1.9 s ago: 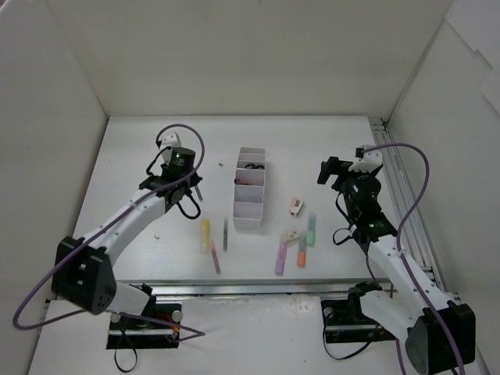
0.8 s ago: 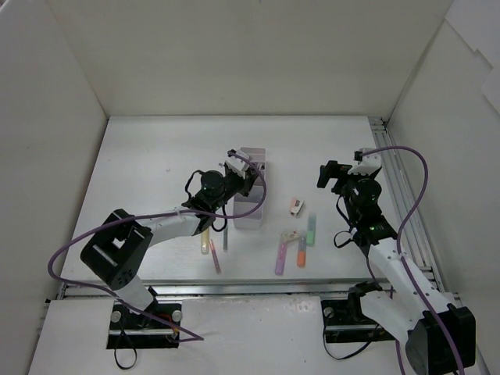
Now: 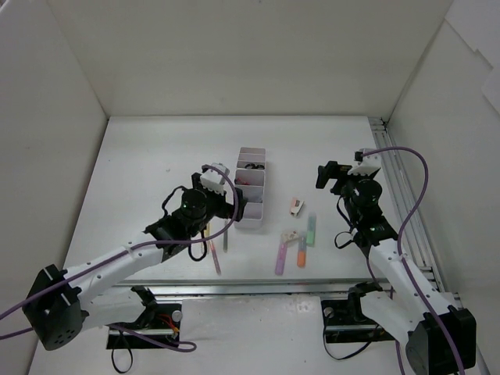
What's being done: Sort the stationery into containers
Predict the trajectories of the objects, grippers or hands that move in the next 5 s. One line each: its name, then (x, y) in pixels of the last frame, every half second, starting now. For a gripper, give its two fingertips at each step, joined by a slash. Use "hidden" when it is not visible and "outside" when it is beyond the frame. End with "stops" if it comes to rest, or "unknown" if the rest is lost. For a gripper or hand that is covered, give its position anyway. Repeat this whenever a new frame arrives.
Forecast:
green pen: (225, 234) (225, 234) hidden hidden hidden (243, 185) (259, 181) (258, 184) (255, 195) stops
robot's left gripper: (221, 188)/(246, 198) (215, 221)/(237, 228) (216, 236)/(228, 239) (223, 232)/(224, 232) (212, 207)/(213, 207) (250, 181)/(250, 181) (261, 180)/(262, 181) (259, 181)/(260, 181) (252, 179)/(262, 192) (224, 174)/(248, 183) (202, 241)/(227, 240)

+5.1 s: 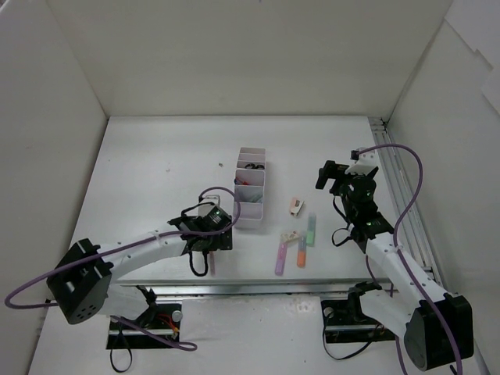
orange-pink pen: (212, 258) hidden hidden (237, 189) (253, 177) (258, 184) (255, 194) (255, 199) stops
yellow highlighter: hidden (201, 232) hidden (201, 233) (201, 233) (201, 233) (201, 233) (201, 232) (201, 230) (200, 225) (198, 184)
robot's left gripper: (202, 244)/(226, 243) (210, 252)/(219, 251) (212, 248)/(213, 248) (231, 193)/(231, 194) (259, 173)/(260, 173) (258, 185)/(258, 186) (243, 172)/(260, 191) (185, 184)/(212, 180) (180, 222)/(204, 215) (199, 223)/(201, 222) (194, 165)/(197, 164)
robot's right gripper: (321, 169)/(348, 172) (321, 169)/(348, 172) (322, 169)/(348, 172) (321, 169)/(348, 172) (324, 169)/(352, 171) (324, 170)/(352, 172) (324, 169)/(352, 171) (325, 171)/(352, 175) (331, 173)/(358, 180) (336, 172)/(363, 181) (322, 159)/(348, 165)

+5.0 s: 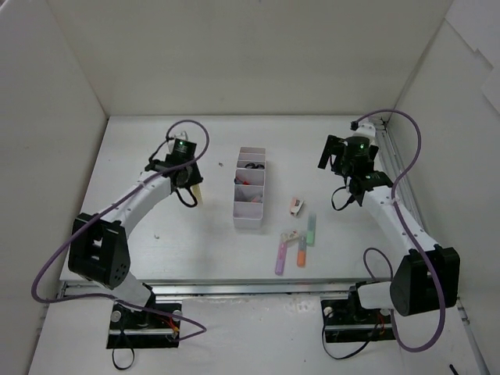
yellow highlighter: (195, 190) (225, 112) (254, 125) (257, 137) (255, 145) stops
robot's left gripper: (194, 182)/(197, 181) (229, 100)/(232, 101) (259, 116)/(260, 117) (263, 135)/(265, 136) (261, 136)/(263, 138) (261, 135)/(263, 137) (261, 135)/(262, 136) (260, 134)/(262, 136) (260, 134)/(262, 136) (260, 133)/(261, 135) (259, 126)/(261, 128)
robot's right gripper: (325, 158)/(351, 164) (313, 155)/(338, 153) (318, 159)/(343, 156) (322, 161)/(347, 158) (322, 161)/(348, 157) stops

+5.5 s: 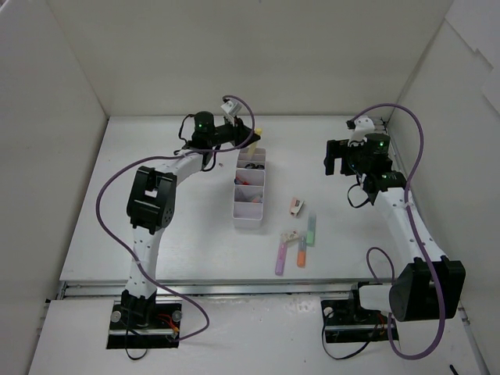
yellow highlighter: (254, 144) (254, 146) (254, 139) (253, 145) (251, 152) stops
orange highlighter: (302, 252) (302, 252) (302, 252) (302, 252) (302, 252) (302, 252) (302, 252) (302, 252) (302, 251) (301, 248) (296, 190)
robot's left gripper: (259, 134)/(260, 136) (259, 136)/(260, 138) (258, 130)/(260, 131) (257, 137)/(258, 138) (252, 145)/(257, 147) (245, 132)/(259, 142) (224, 132)/(243, 139) (197, 166)/(220, 169) (191, 182)/(215, 183) (190, 183)/(215, 185) (188, 164)/(214, 165)
robot's right gripper: (325, 161)/(351, 157) (324, 163)/(350, 160) (324, 164)/(349, 160) (324, 164)/(349, 160) (324, 164)/(349, 160) (323, 164)/(349, 160) (303, 178)/(328, 172) (283, 233)/(308, 230) (295, 250)/(311, 253) (298, 251)/(302, 252) (296, 179)/(301, 177)

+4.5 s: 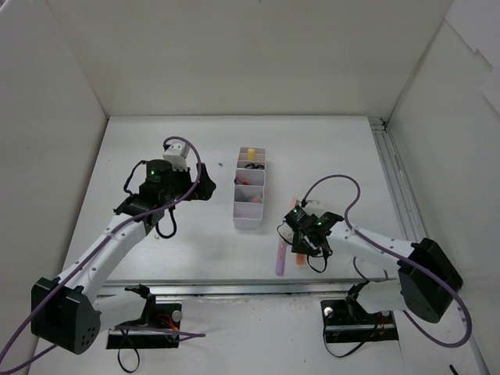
orange highlighter: (301, 249) (296, 191) (294, 156) hidden hidden (260, 152) (260, 144) (259, 142) (254, 143) (252, 142) (269, 130)
robot's left gripper: (190, 183)/(215, 185) (188, 164)/(214, 165) (218, 136)/(232, 144) (258, 151)/(257, 158) (262, 160)/(262, 159) (258, 153)/(258, 153) (257, 147)/(256, 147) (257, 146)/(256, 146) (255, 144)/(255, 144) (256, 139)/(252, 139) (214, 123)/(214, 123)
robot's right gripper: (298, 251)/(302, 252) (296, 179)/(301, 177) (281, 158)/(281, 154) (268, 166)/(268, 162) (266, 162)/(267, 157) (261, 159)/(266, 144) (273, 136)/(292, 129) (258, 122)/(267, 119) (259, 132)/(264, 131) (260, 131)/(261, 130) (272, 115)/(274, 114)

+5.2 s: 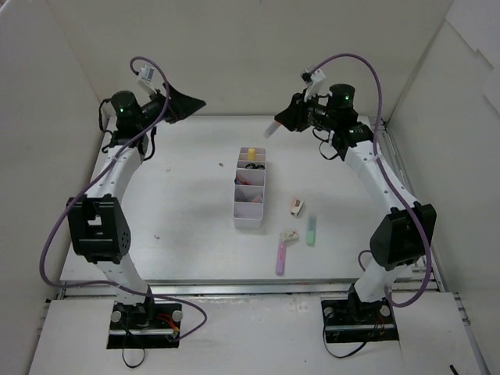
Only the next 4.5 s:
orange highlighter: (276, 126) (269, 141) (259, 151) (254, 157) stops
green highlighter: (311, 230) (311, 230) (311, 230) (311, 230) (311, 230) (311, 230) (311, 230) (311, 230) (310, 221) (305, 194)
robot's left gripper: (197, 106)/(207, 103) (155, 118)/(180, 113) (157, 128)/(181, 124) (157, 132)/(181, 128) (155, 134)/(179, 130) (166, 144)/(191, 142) (167, 149)/(193, 149) (163, 148)/(190, 149) (161, 145)/(189, 146) (213, 142)/(232, 149)
robot's right gripper: (275, 116)/(277, 115) (258, 140)/(260, 139) (252, 145)/(254, 143) (247, 153)/(256, 143) (261, 141)/(282, 129) (301, 199)/(326, 203) (300, 227)/(318, 231) (308, 234)/(313, 235) (309, 231)/(314, 231) (299, 195)/(303, 193)

